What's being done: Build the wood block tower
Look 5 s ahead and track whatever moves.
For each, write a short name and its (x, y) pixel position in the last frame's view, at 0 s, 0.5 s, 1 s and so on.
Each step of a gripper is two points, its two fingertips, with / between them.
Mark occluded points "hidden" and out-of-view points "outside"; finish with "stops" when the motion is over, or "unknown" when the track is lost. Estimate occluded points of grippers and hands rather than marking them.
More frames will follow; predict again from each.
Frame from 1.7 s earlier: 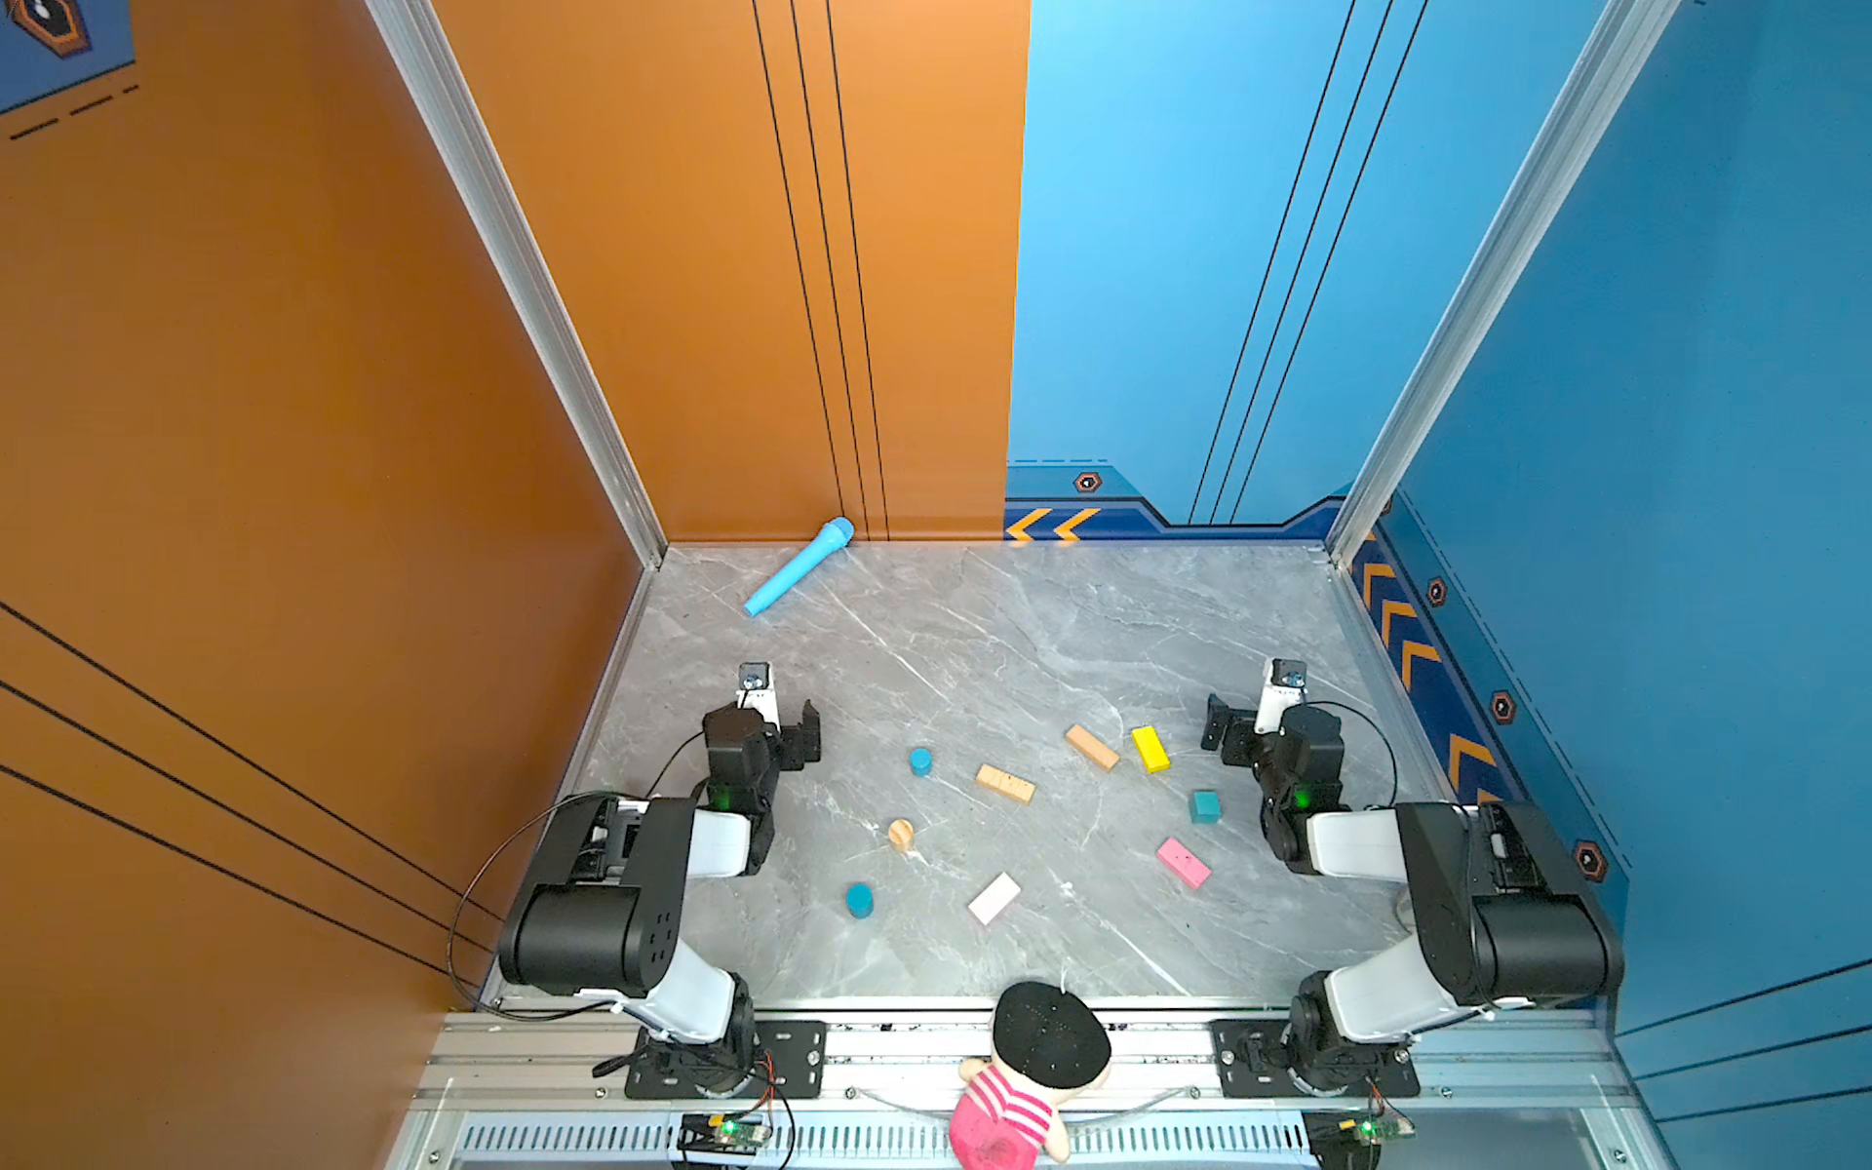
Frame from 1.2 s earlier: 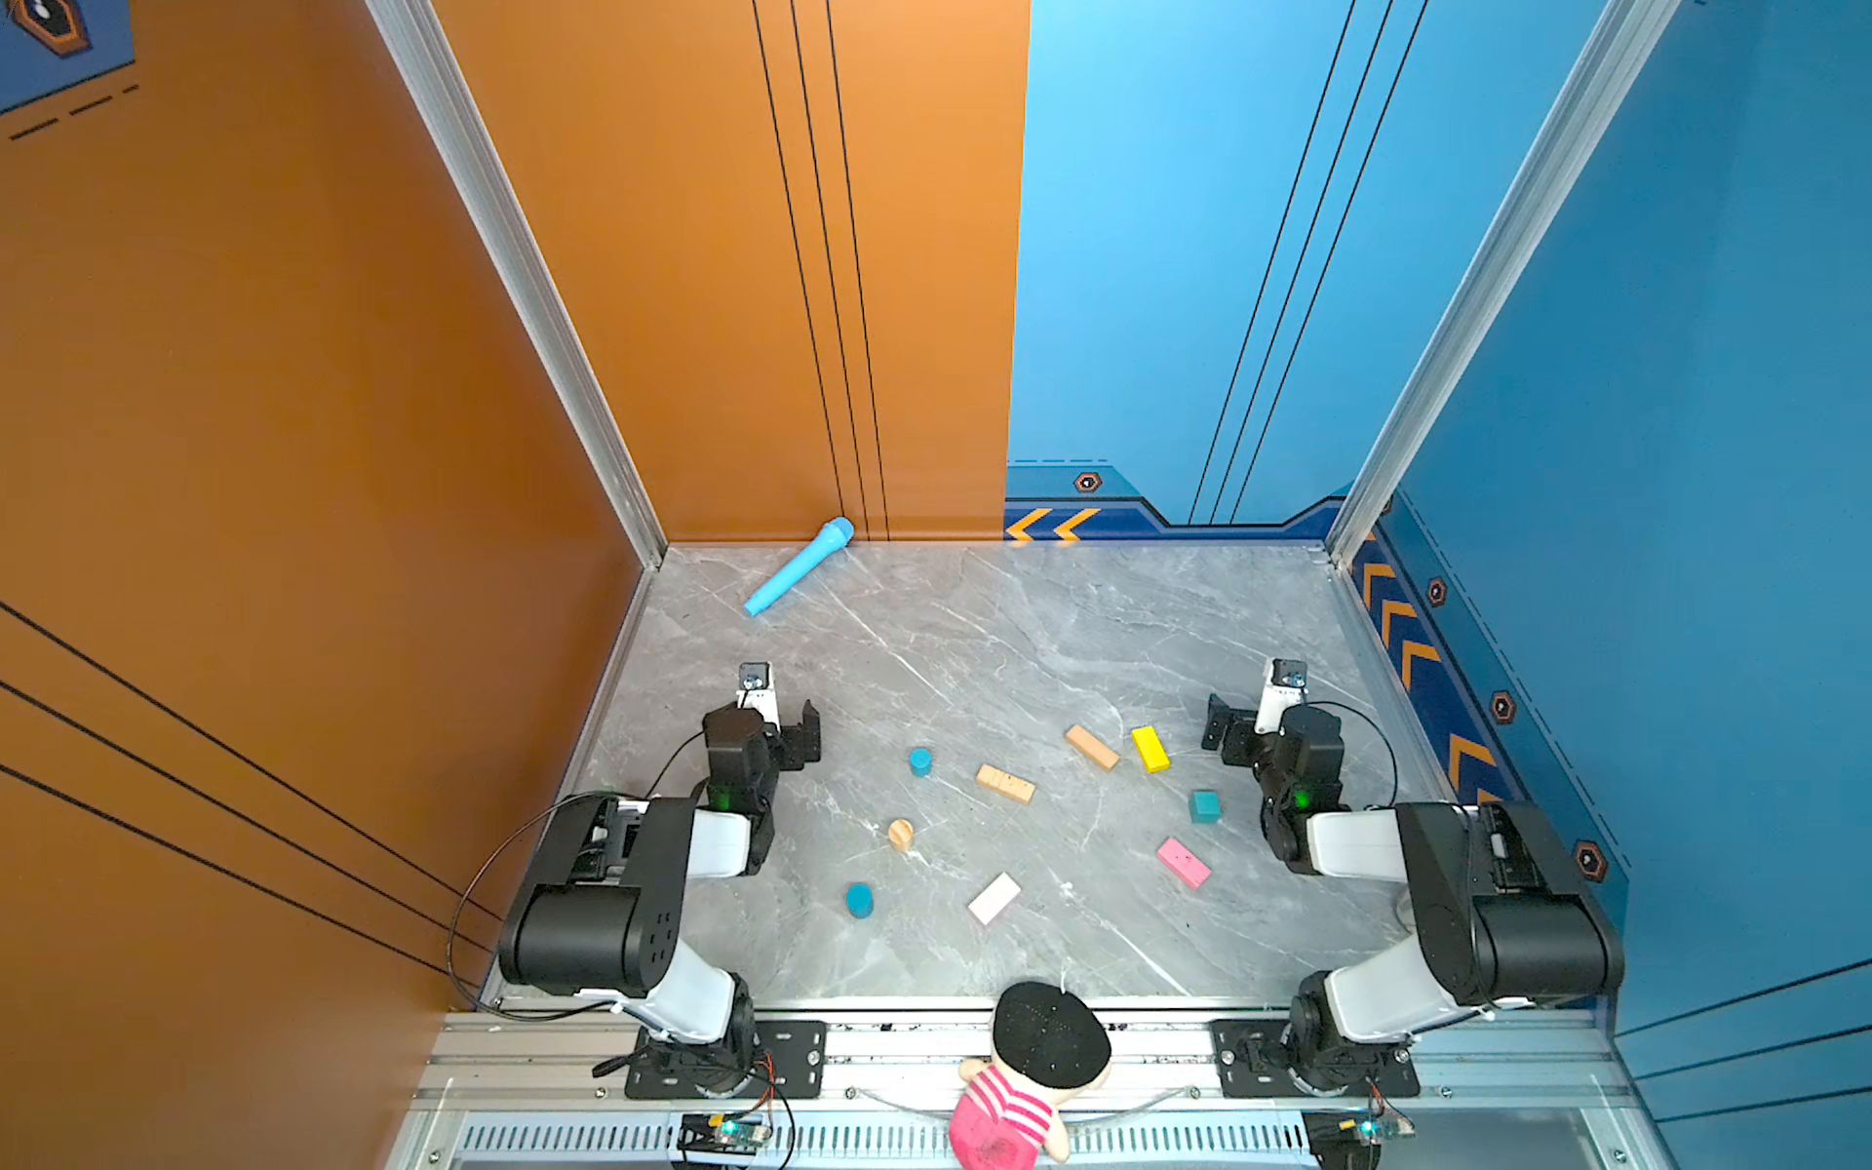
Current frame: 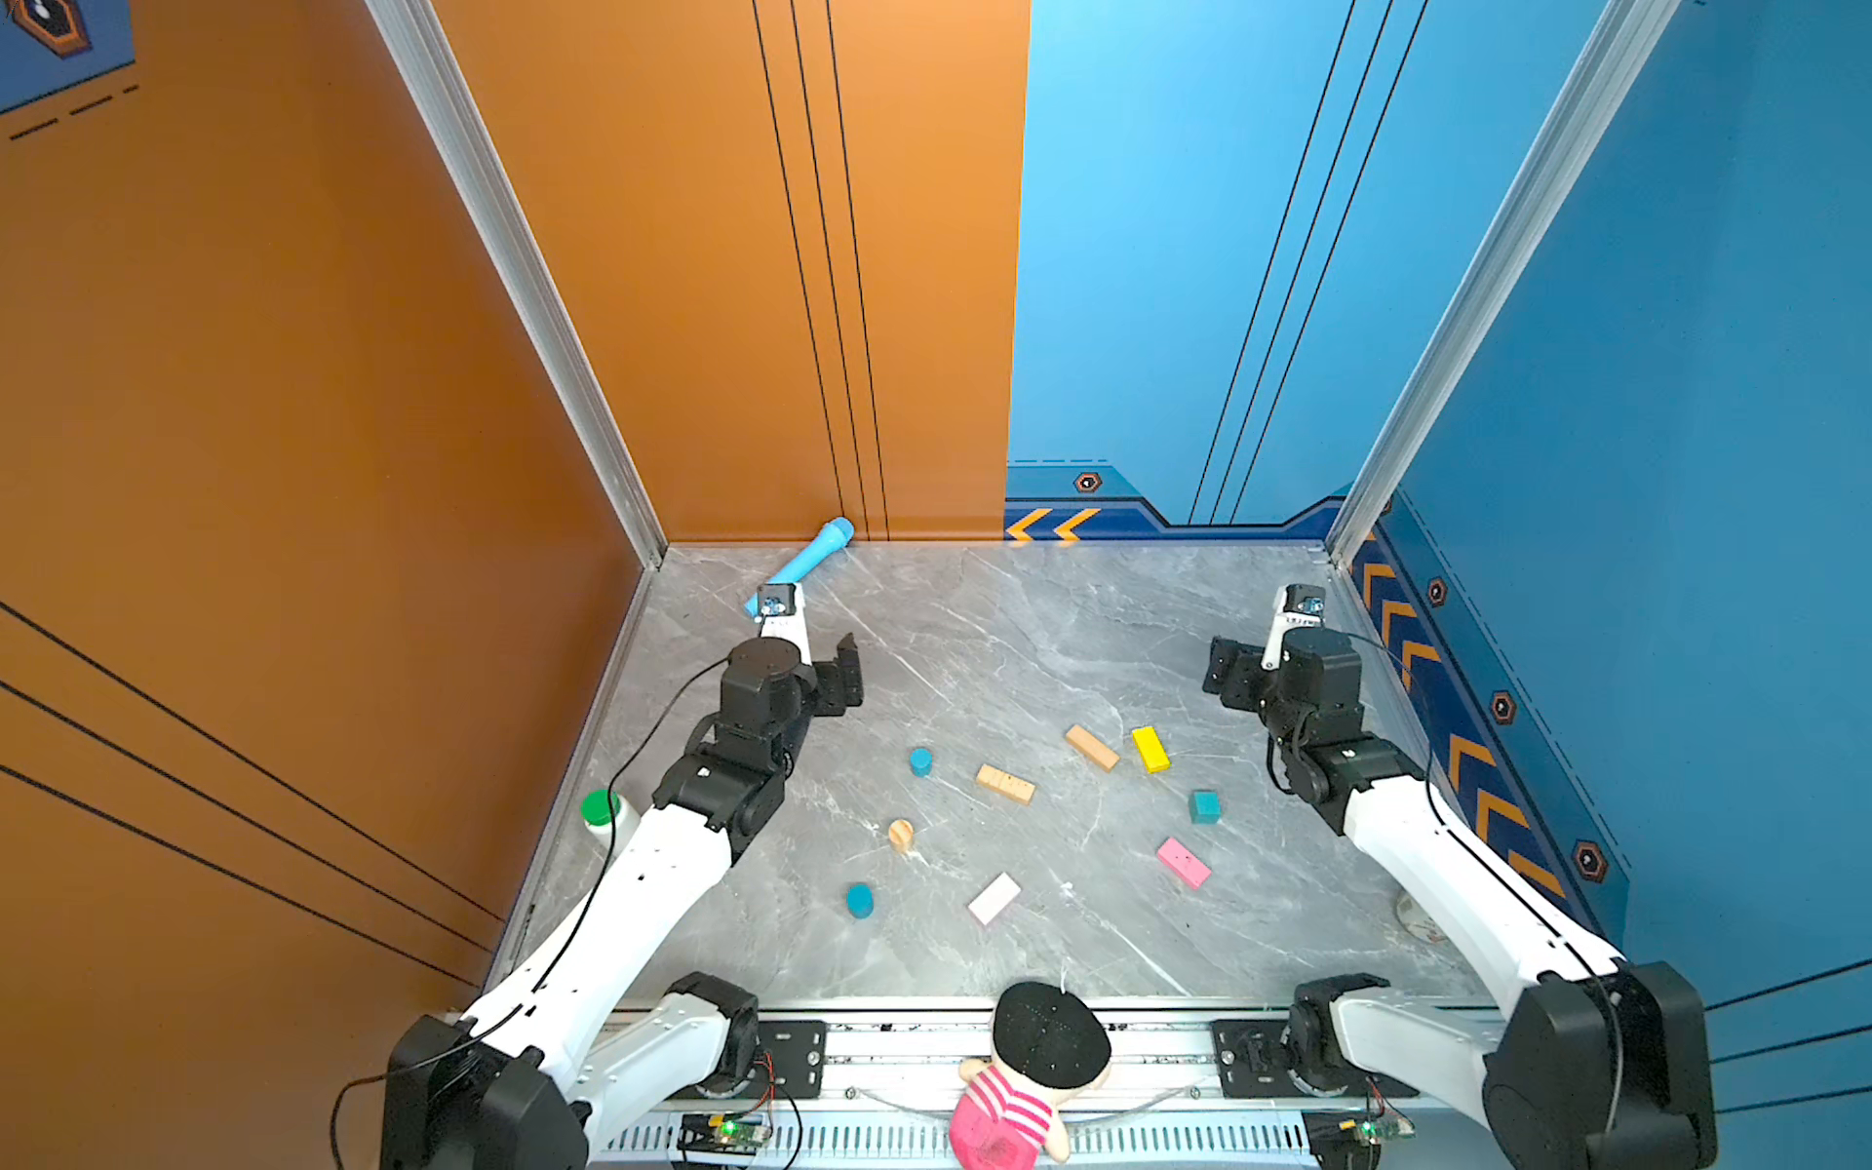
robot's left gripper: (781, 641)/(851, 640) (885, 683)/(941, 691) (937, 685)/(982, 693) (948, 698)/(992, 707) (947, 698)/(991, 708) (945, 698)/(990, 707) (940, 695)/(984, 703) stops
robot's right gripper: (1214, 643)/(1281, 654) (1113, 705)/(1166, 706) (1084, 739)/(1130, 743) (1080, 748)/(1127, 757) (1071, 756)/(1117, 768) (1057, 732)/(1104, 745) (1042, 722)/(1093, 732) (1030, 727)/(1083, 735) (1020, 726)/(1075, 733) stops

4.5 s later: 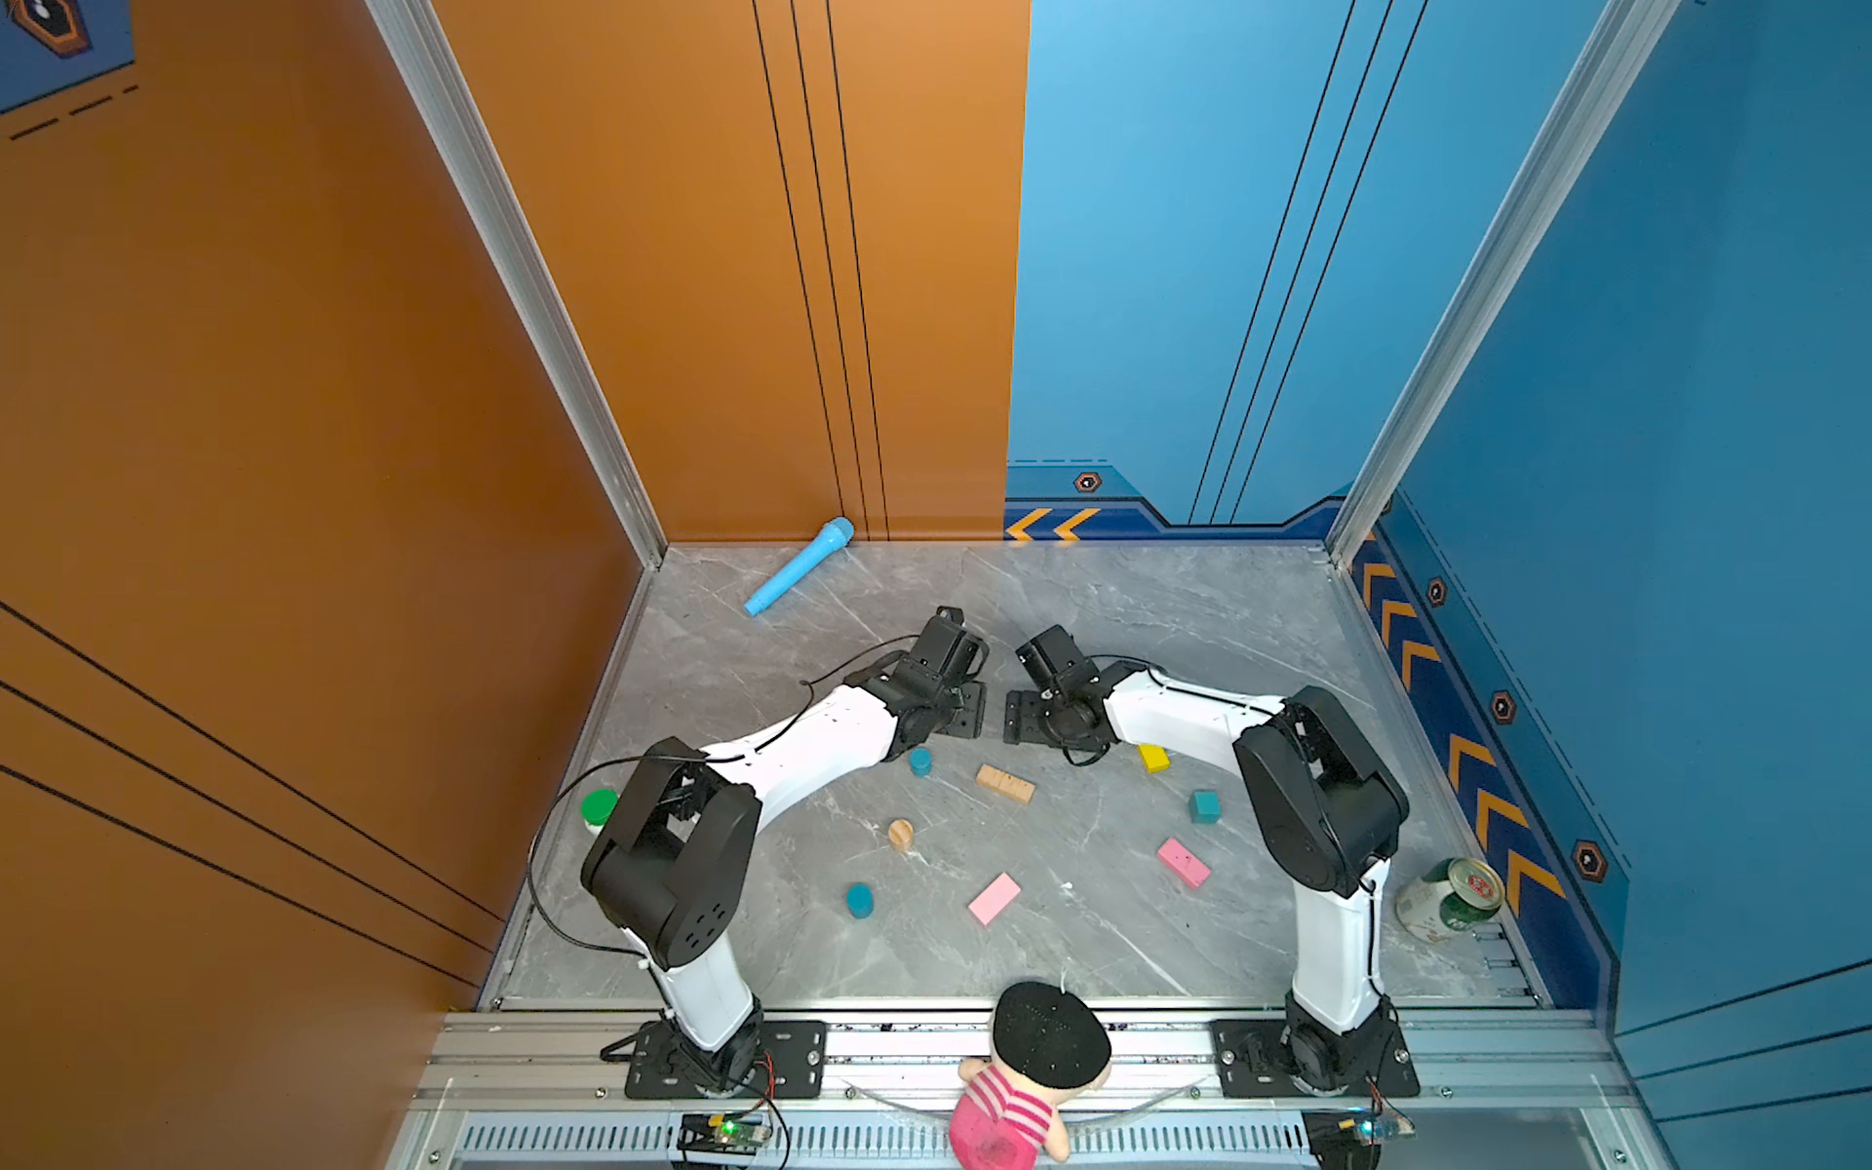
natural wood rectangular block: (1003, 781) (1003, 781) (1003, 781) (1003, 781) (1003, 781) (1003, 781) (1003, 781) (1003, 781) (1009, 781) (1026, 769) (1039, 759)
robot's left gripper: (929, 697)/(974, 704) (928, 694)/(973, 701) (932, 701)/(964, 705) (957, 738)/(957, 738) (971, 757)/(972, 757) (974, 763)/(974, 763) (973, 770)/(973, 770) (977, 774)/(977, 774) (984, 772)/(984, 772) (1002, 764)/(1002, 764) (1015, 759)/(1015, 759)
robot's right gripper: (1010, 726)/(1065, 732) (1006, 727)/(1070, 733) (1026, 711)/(1092, 718) (1062, 761)/(1062, 761) (1051, 780)/(1051, 780) (1040, 794)/(1040, 794) (1031, 804)/(1032, 804) (1031, 804)/(1032, 804) (1038, 800)/(1038, 800) (1058, 784)/(1059, 784) (1073, 772)/(1073, 772)

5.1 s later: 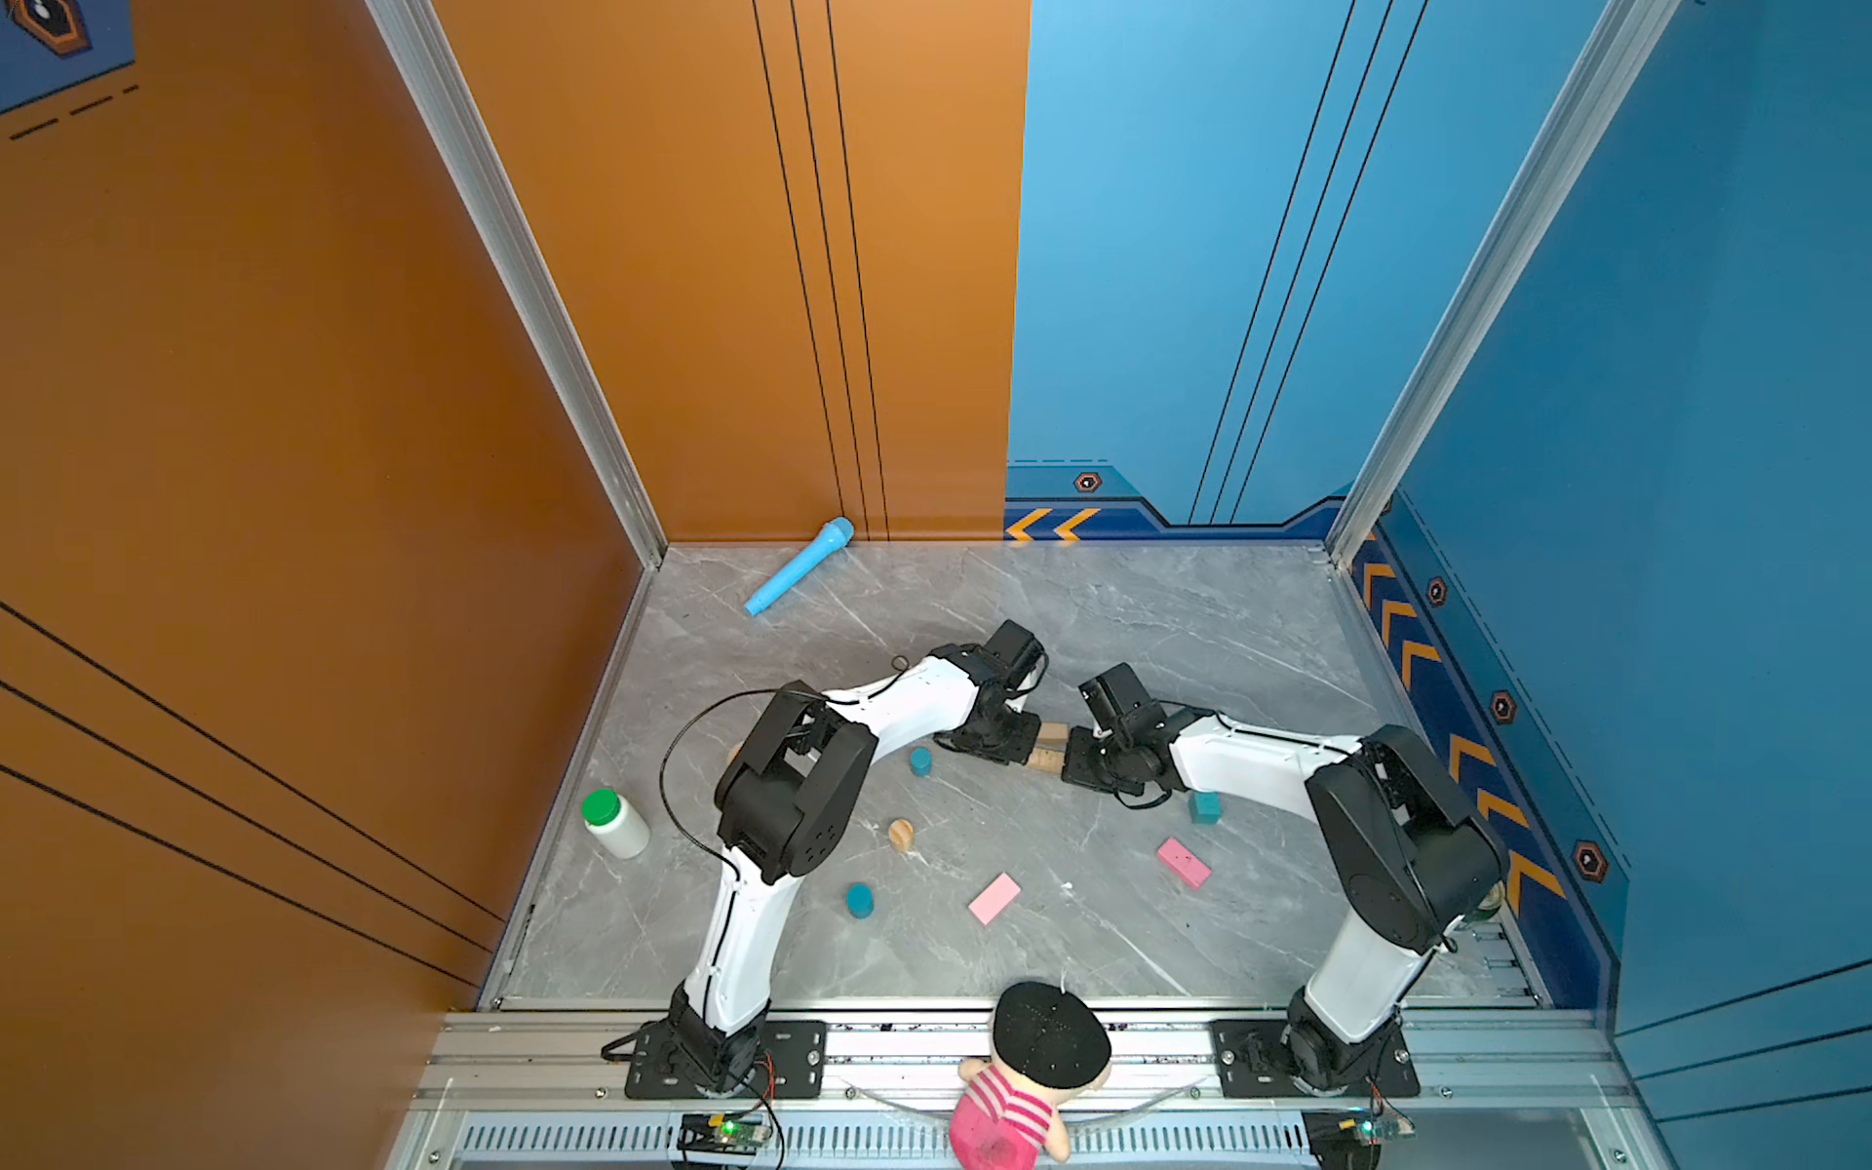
robot's right gripper: (1073, 770)/(1074, 770) (1074, 758)/(1075, 759) (1073, 753)/(1073, 753) (1071, 752)/(1071, 752) (1069, 750)/(1069, 750) (1068, 749)/(1068, 749) (1068, 749)/(1069, 749) (1071, 747)/(1071, 747) (1083, 742)/(1083, 742) (1072, 729)/(1072, 729) (1066, 724)/(1067, 724)

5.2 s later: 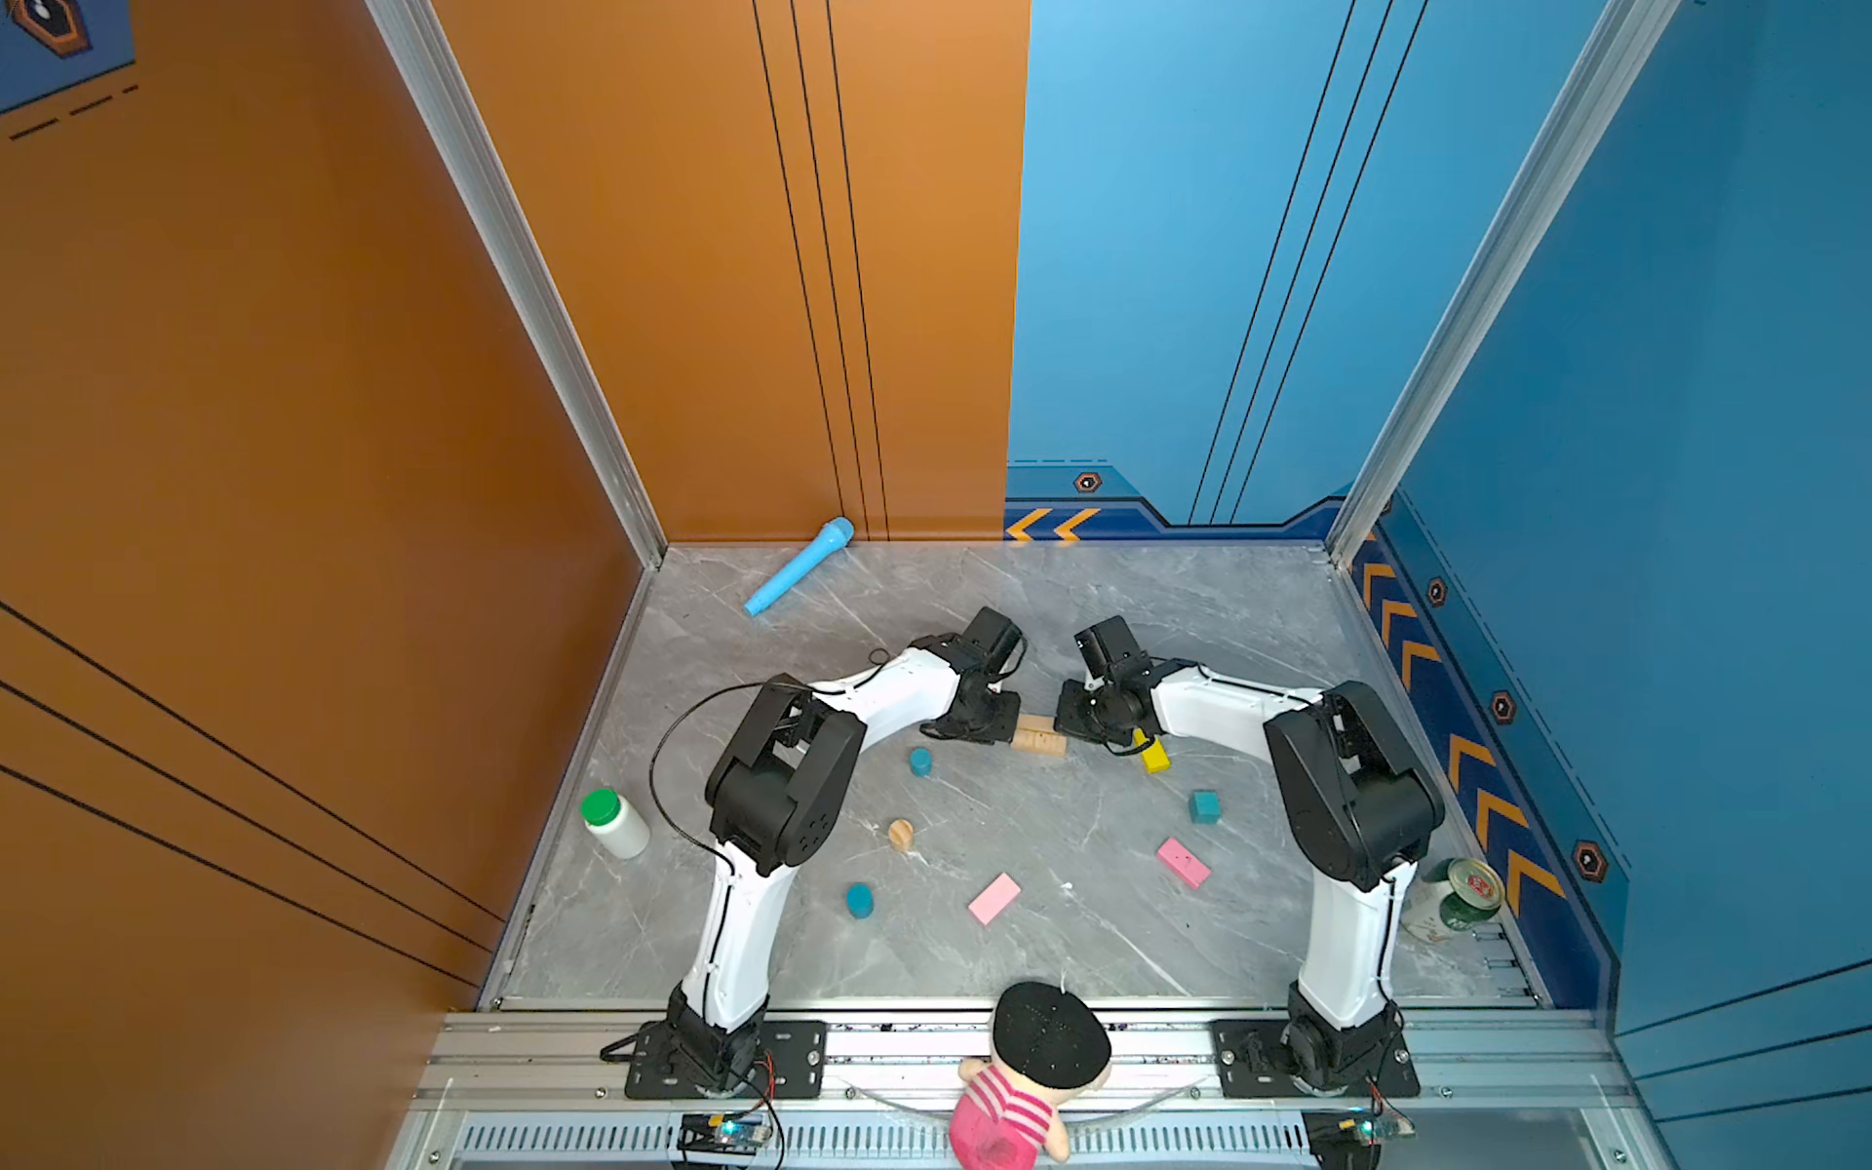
robot's left gripper: (993, 735)/(993, 735) (990, 734)/(990, 734) (988, 734)/(988, 734) (988, 734)/(988, 734) (988, 734)/(988, 734) (985, 734)/(985, 734) (963, 749)/(963, 749) (961, 742)/(961, 742) (939, 728)/(939, 728) (911, 727)/(911, 727) (905, 731)/(905, 731)
robot's right gripper: (1066, 724)/(1067, 724) (1089, 739)/(1089, 739) (1081, 757)/(1081, 757) (1069, 746)/(1069, 746) (1066, 742)/(1067, 743) (1072, 748)/(1072, 748) (1097, 752)/(1097, 752) (1121, 768)/(1133, 770) (1035, 842)/(1079, 831) (969, 892)/(1035, 860) (963, 914)/(1026, 871)

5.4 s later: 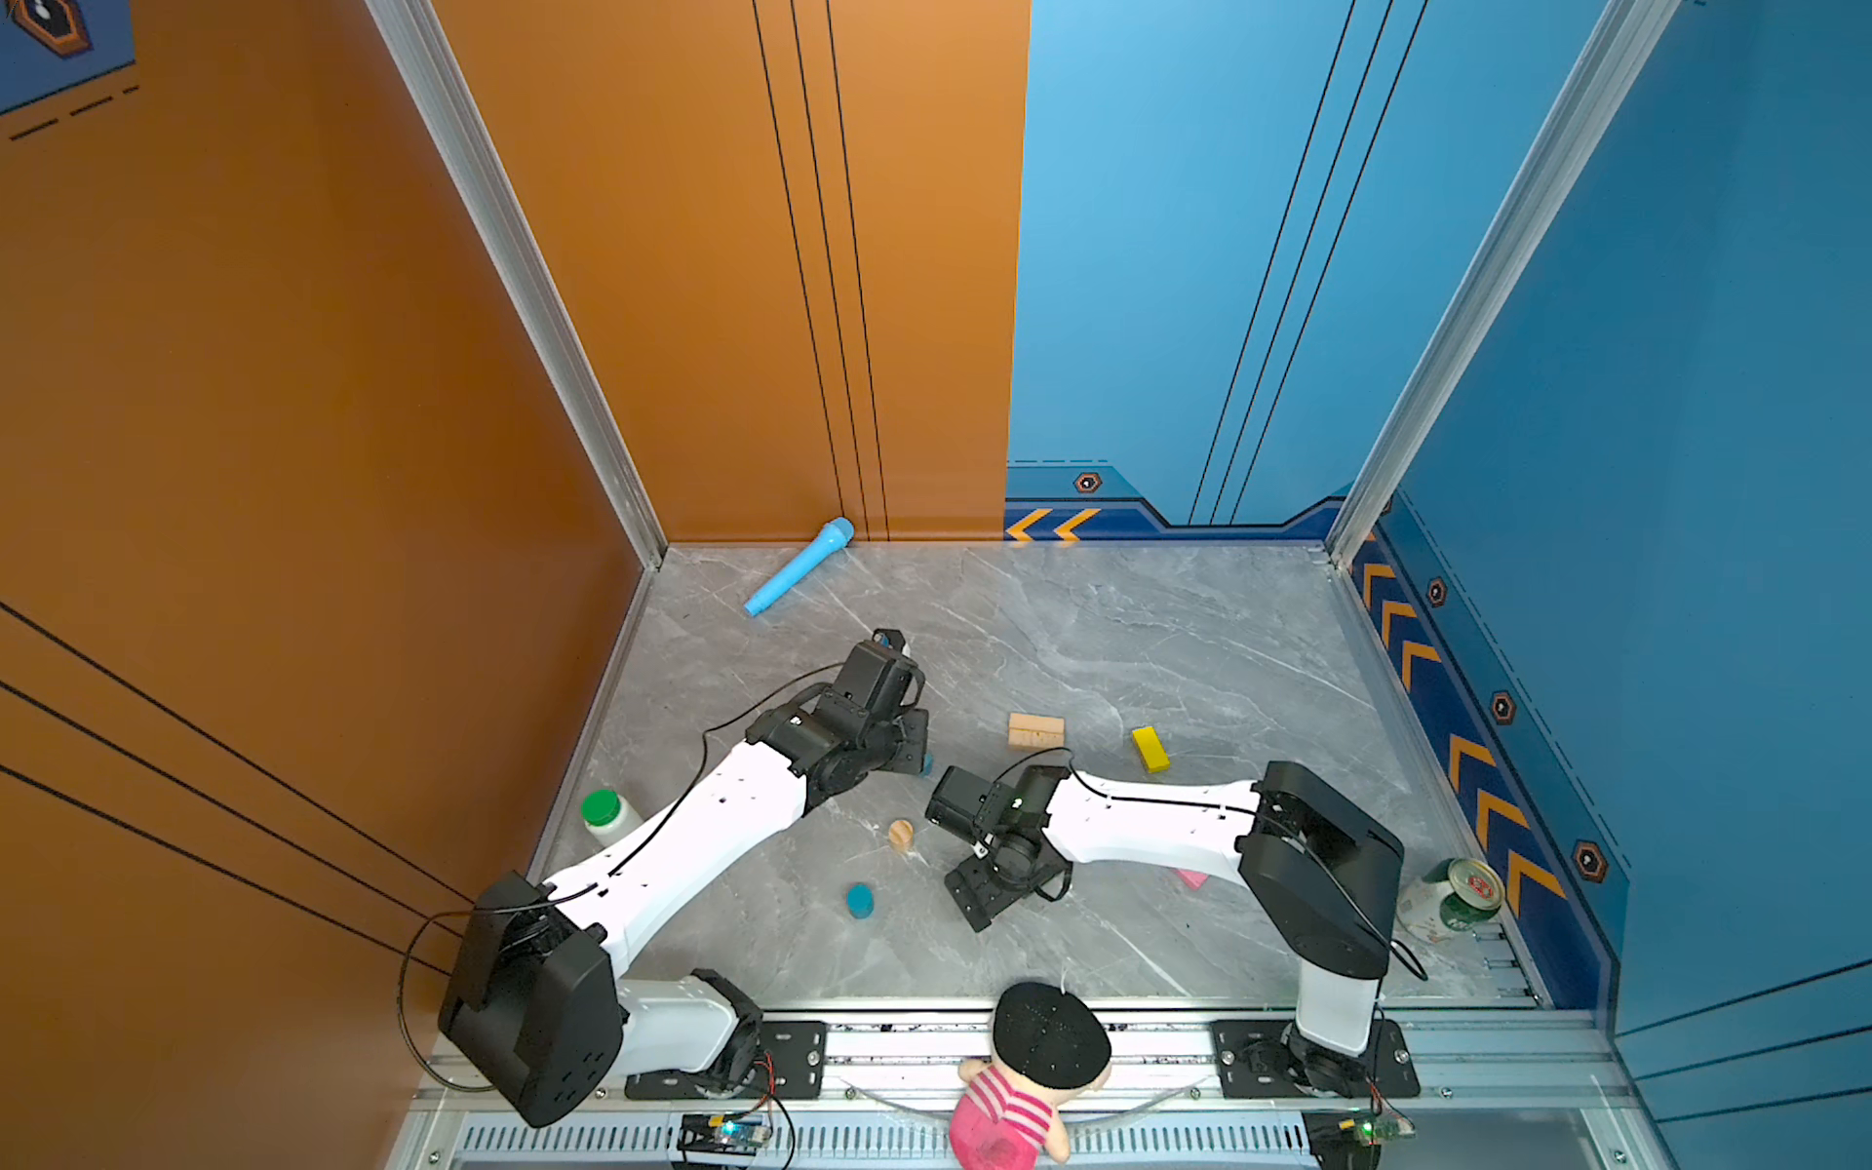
robot's right gripper: (971, 911)/(1026, 871) (1004, 885)/(1043, 866) (1054, 826)/(1111, 825) (1053, 810)/(1114, 803) (1090, 846)/(1090, 846) (1080, 866)/(1080, 866) (1066, 842)/(1066, 842) (1064, 807)/(1065, 806) (1067, 802)/(1110, 793) (1067, 827)/(1105, 816) (1078, 828)/(1093, 824)

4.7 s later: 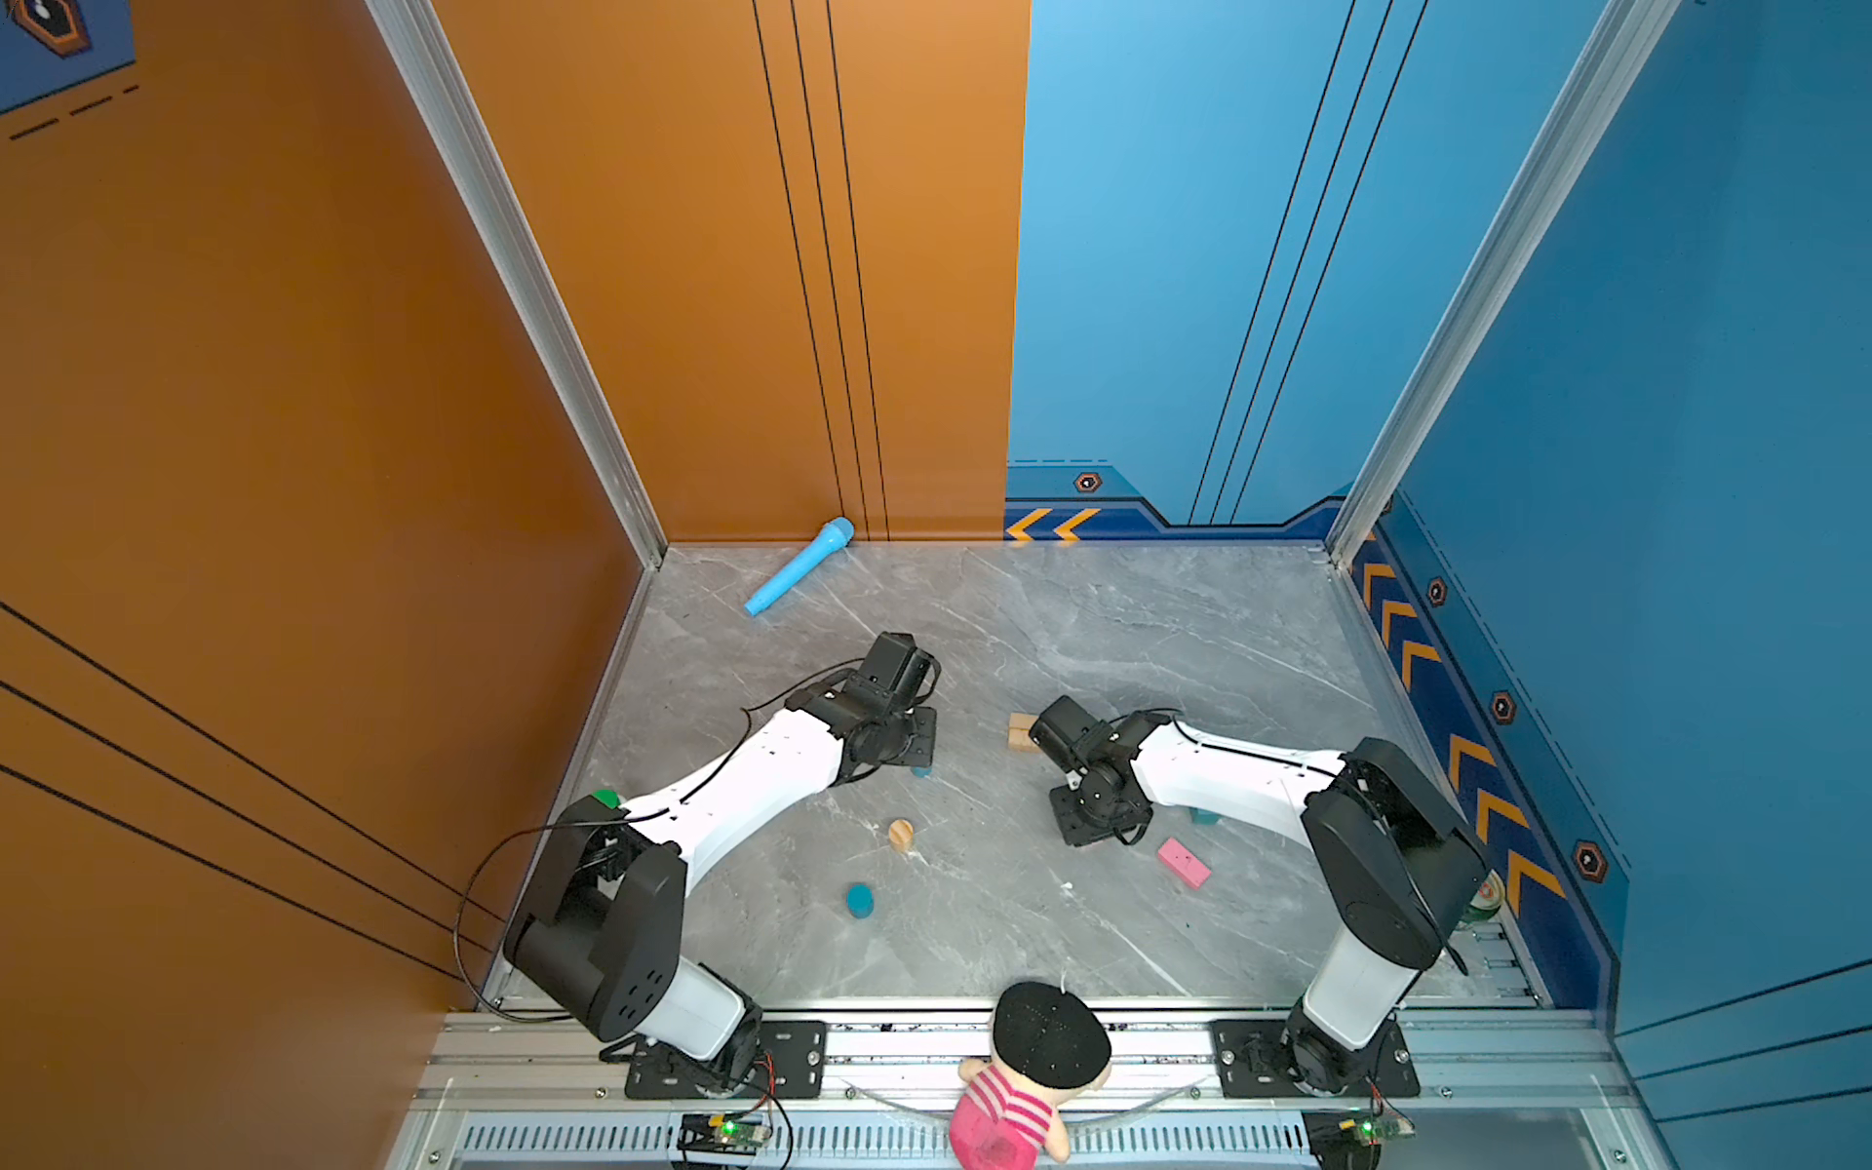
robot's right gripper: (1075, 831)/(1097, 824) (1072, 807)/(1088, 803) (1053, 737)/(1069, 736) (1046, 725)/(1062, 725) (1048, 726)/(1064, 727) (1046, 730)/(1062, 731) (1041, 732)/(1057, 733) stops

